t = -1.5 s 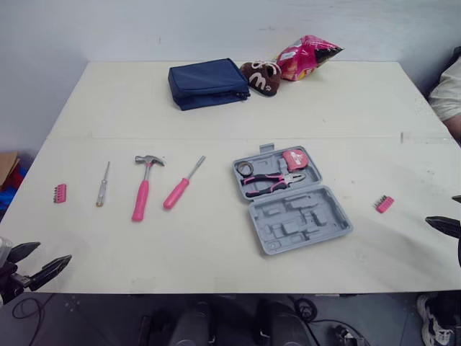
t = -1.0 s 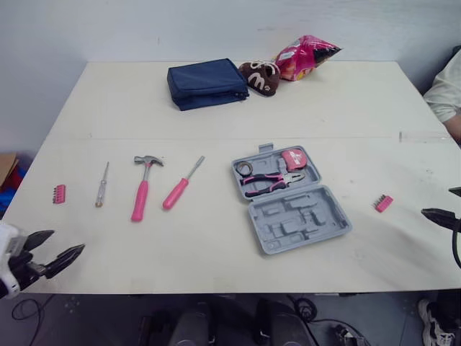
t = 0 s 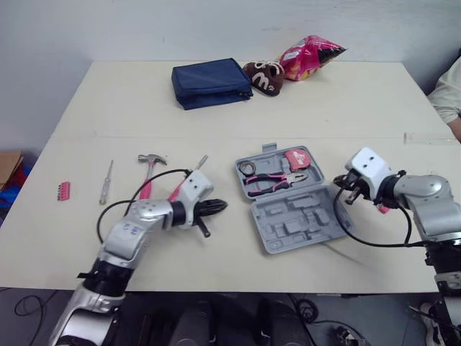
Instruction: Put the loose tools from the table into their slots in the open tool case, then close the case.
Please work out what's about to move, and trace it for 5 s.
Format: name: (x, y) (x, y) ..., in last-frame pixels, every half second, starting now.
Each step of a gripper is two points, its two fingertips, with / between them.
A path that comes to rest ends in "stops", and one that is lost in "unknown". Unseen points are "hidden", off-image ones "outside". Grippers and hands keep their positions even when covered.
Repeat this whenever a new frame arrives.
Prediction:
grey tool case: (293, 200) (284, 209) (275, 219) (266, 228) stops
clear tester screwdriver: (107, 183) (104, 185) (102, 186) (100, 187) (100, 187) (100, 187) (98, 187) (98, 187) (140, 156) (254, 226) (258, 234)
pink-handled hammer: (148, 185) (145, 187) (143, 188) stops
pink bit holder: (63, 191) (61, 193) (59, 195) (56, 197) (56, 197) (55, 197) (53, 196) hidden hidden (50, 198) (55, 194)
left gripper: (226, 203)/(228, 205) (217, 210)/(218, 212) (208, 217)/(209, 220) (199, 225)/(200, 228) (102, 234)/(122, 241) (51, 228)/(82, 235) (67, 200)/(99, 201) (95, 195)/(104, 195) (133, 166)/(135, 170) (240, 223)/(241, 230) (239, 234)/(241, 239)
right gripper: (335, 179)/(333, 181) (334, 192)/(333, 194) (334, 204)/(332, 207) (333, 217)/(331, 220) (397, 212)/(380, 224) (393, 194)/(373, 221) (287, 159)/(284, 205) (261, 154)/(261, 200) (285, 177)/(285, 220) (313, 223)/(313, 260) (313, 220)/(308, 254)

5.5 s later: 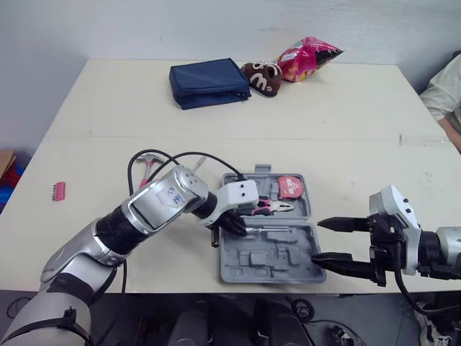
grey tool case: (271, 228) (269, 225) (268, 221) (268, 222) (268, 223) (262, 221) stops
clear tester screwdriver: (263, 230) (262, 226) (261, 221) (260, 222) (259, 223) (255, 220) stops
pink-handled hammer: (145, 186) (147, 186) (148, 185) (150, 188) (152, 191) (143, 192) (145, 191) (142, 191) (142, 189) (157, 189) (235, 197)
pink bit holder: (58, 191) (61, 190) (63, 189) (66, 191) (69, 193) (58, 198) (61, 196) (57, 198) (57, 195) (56, 195) (53, 196)
left gripper: (245, 228)/(246, 234) (252, 221)/(253, 225) (259, 213)/(259, 217) (259, 216)/(258, 220) (258, 219)/(257, 222) (206, 208)/(214, 225) (48, 241)/(82, 245) (76, 206)/(111, 209) (124, 197)/(150, 198) (148, 195)/(157, 198) (218, 195)/(220, 207)
right gripper: (316, 223)/(310, 258) (316, 225)/(310, 259) (316, 226)/(309, 261) (315, 224)/(307, 259) (314, 223)/(306, 257) (343, 212)/(331, 243) (422, 204)/(402, 226) (367, 177)/(354, 208) (267, 165)/(267, 209) (277, 174)/(271, 215) (315, 221)/(309, 256)

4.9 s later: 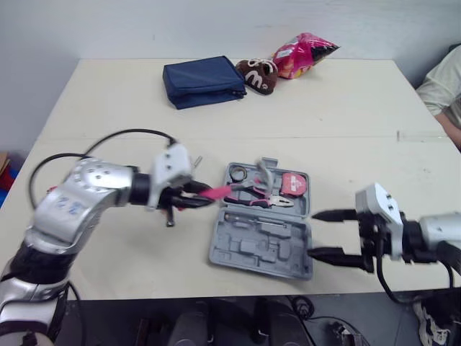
clear tester screwdriver: (255, 221) (255, 220) (256, 220) (257, 220) (260, 220) (263, 221) (264, 223) (260, 223) (258, 223) stops
pink-handled hammer: (229, 190) (260, 228) (264, 234) (265, 234) (268, 234) (270, 235) (271, 237) (266, 237) stops
pink bit holder: (53, 196) (55, 195) (58, 193) (58, 193) (63, 190) (67, 189) (72, 191) (65, 196) (60, 197) (61, 194) (54, 197)
pink bit holder: hidden (380, 202) (382, 203) (382, 203) (386, 205) (386, 208) (385, 211) (381, 207) (381, 206) (383, 208) hidden
left gripper: (212, 189)/(214, 201) (244, 218)/(246, 231) (251, 223)/(253, 239) (259, 214)/(261, 241) (265, 219)/(265, 227) (270, 226)/(270, 232) (274, 233)/(274, 237) (247, 199)/(253, 218) (161, 189)/(179, 209) (54, 214)/(86, 216) (37, 217)/(70, 212)
right gripper: (311, 216)/(306, 252) (330, 239)/(321, 276) (331, 234)/(320, 269) (331, 231)/(319, 266) (332, 224)/(320, 259) (332, 223)/(318, 257) (331, 224)/(318, 257) (338, 219)/(323, 252) (367, 206)/(351, 236) (376, 188)/(363, 218) (310, 175)/(306, 215)

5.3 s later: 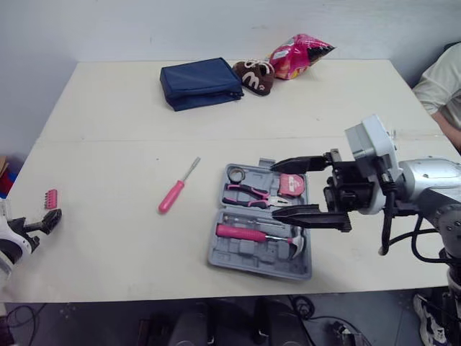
grey tool case: (261, 221) (263, 220) (265, 219) (262, 219) (262, 219) (266, 218) stops
pink bit holder: (50, 199) (56, 196) (62, 193) (145, 200) (213, 223) (231, 241) stops
left gripper: (26, 218)/(61, 210) (42, 208)/(67, 202) (58, 197)/(73, 195) (141, 199)/(148, 205) (207, 218)/(209, 229) (224, 235)/(224, 246) (229, 230)/(227, 247) (231, 225)/(228, 243) (237, 232)/(236, 236) (183, 211)/(191, 222) (124, 195)/(142, 211)
right gripper: (270, 168)/(272, 214) (268, 167)/(269, 212) (266, 165)/(267, 211) (277, 191)/(279, 235) (287, 217)/(287, 258) (289, 225)/(285, 265) (289, 223)/(284, 263) (290, 221)/(285, 262) (291, 222)/(285, 262) (355, 227)/(336, 254) (411, 229)/(380, 243)

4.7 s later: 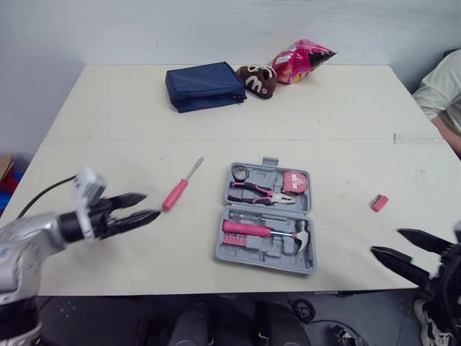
pink bit holder: (379, 203) (379, 203) (378, 201) (377, 200) (377, 200) (372, 201) (355, 215) (353, 221) (351, 228) stops
left gripper: (147, 195)/(161, 212) (109, 195)/(130, 210) (189, 185)/(197, 218) (255, 174)/(252, 223) (258, 166)/(256, 215) (258, 163)/(257, 212) (263, 164)/(262, 213) (268, 168)/(265, 217) (273, 172)/(267, 221) stops
right gripper: (397, 230)/(370, 249) (420, 228)/(386, 239) (404, 211)/(377, 225) (391, 196)/(369, 212) (386, 192)/(368, 209) (377, 196)/(362, 207) (360, 211)/(346, 220) (367, 219)/(347, 232) (375, 228)/(349, 245) (365, 212)/(357, 239) (354, 218)/(350, 231)

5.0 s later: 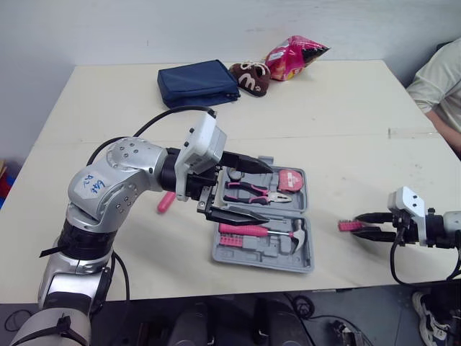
pink bit holder: (350, 226) (351, 224) (351, 222) (352, 221) (352, 220) (328, 228) (299, 238) (279, 244) (272, 242) (269, 243) (269, 249)
left gripper: (274, 172)/(270, 221) (274, 174)/(269, 223) (274, 175)/(269, 225) (277, 176)/(271, 227) (275, 176)/(269, 226) (261, 190)/(254, 237) (243, 207)/(236, 251) (233, 217)/(227, 259) (236, 218)/(230, 259) (241, 220)/(235, 262) (241, 221)/(235, 264)
right gripper: (354, 218)/(350, 231) (360, 221)/(346, 233) (365, 225)/(342, 235) (362, 219)/(341, 232) (361, 219)/(347, 228) (337, 225)/(327, 235) (307, 233)/(301, 244) (287, 238)/(283, 249) (280, 237)/(277, 249) (278, 239)/(274, 250) (280, 240)/(272, 267)

